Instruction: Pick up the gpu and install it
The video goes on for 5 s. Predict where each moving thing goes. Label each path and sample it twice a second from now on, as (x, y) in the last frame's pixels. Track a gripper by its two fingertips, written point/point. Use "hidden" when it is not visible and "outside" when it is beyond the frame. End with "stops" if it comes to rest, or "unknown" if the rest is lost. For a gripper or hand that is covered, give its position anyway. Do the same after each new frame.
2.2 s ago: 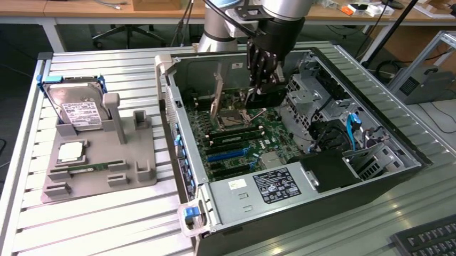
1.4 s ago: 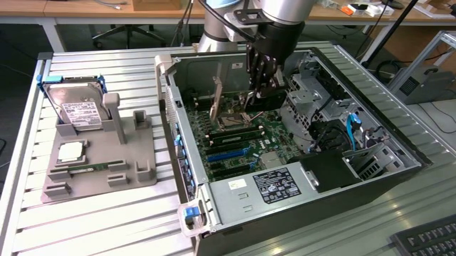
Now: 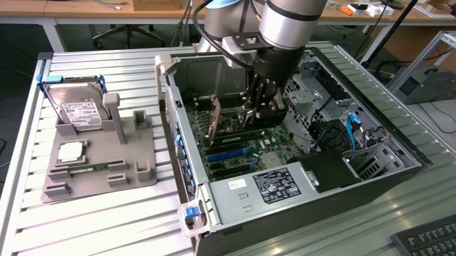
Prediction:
graphics card with metal bracket: (252, 117) (251, 119) (250, 121) (249, 123) (248, 124) (247, 125) (247, 126) (246, 127) (245, 128) stops
gripper: (252, 114)/(255, 120) (252, 116)/(255, 122) (251, 117)/(254, 124) (251, 119)/(254, 125) (250, 120)/(253, 127) (249, 121)/(252, 128) (247, 122)/(251, 129) (247, 123)/(250, 130) (246, 124)/(249, 131) stops

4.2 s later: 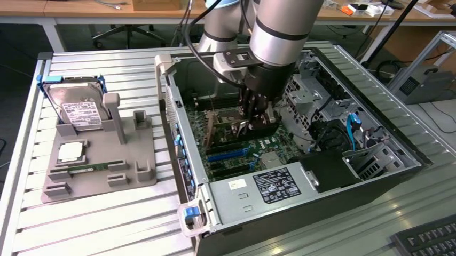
graphics card with metal bracket: (244, 128) (243, 129) (242, 130) (241, 131) (240, 131) (238, 132) (237, 134) (235, 135) (233, 136) stops
gripper: (245, 125)/(248, 131) (244, 126)/(247, 132) (243, 127)/(246, 133) (242, 128)/(245, 134) (241, 129)/(244, 135) (240, 129)/(242, 136) (238, 131)/(240, 137) (236, 132)/(239, 138) (234, 133)/(237, 139) stops

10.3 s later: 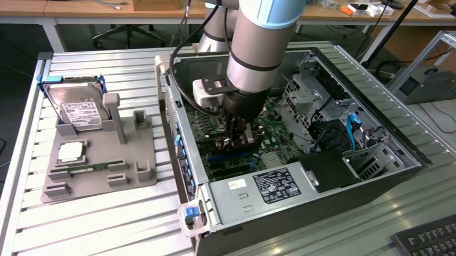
gripper: (229, 142)/(232, 148) (229, 142)/(232, 149) (229, 143)/(232, 149) (229, 143)/(232, 149) (229, 144)/(231, 150) (229, 144)/(231, 150) (228, 143)/(232, 152) (228, 141)/(232, 153) (229, 135)/(234, 147) (231, 137)/(233, 141) (232, 138)/(232, 138)

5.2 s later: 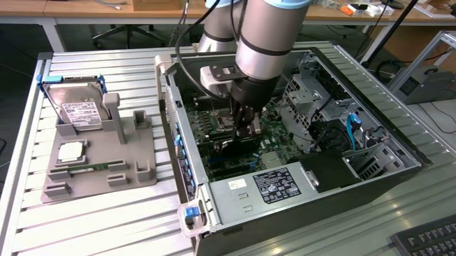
gripper: (237, 137)/(237, 137) (247, 135)/(247, 135) (257, 133)/(257, 133) (253, 133)/(253, 134) (242, 134)/(242, 134) (234, 135)/(234, 136) (229, 137)/(229, 137) (226, 138)/(226, 138) stops

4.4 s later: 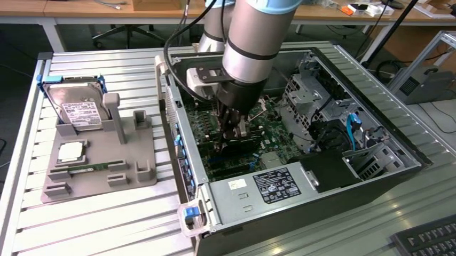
gripper: (223, 140)/(223, 140) (223, 140)/(223, 140) (223, 141)/(223, 141) (223, 141)/(223, 141) (223, 141)/(223, 141) (223, 140)/(223, 140) (222, 138)/(222, 138) (215, 139)/(215, 139) (208, 140)/(208, 140) (204, 141)/(204, 141) (201, 141)/(201, 141)

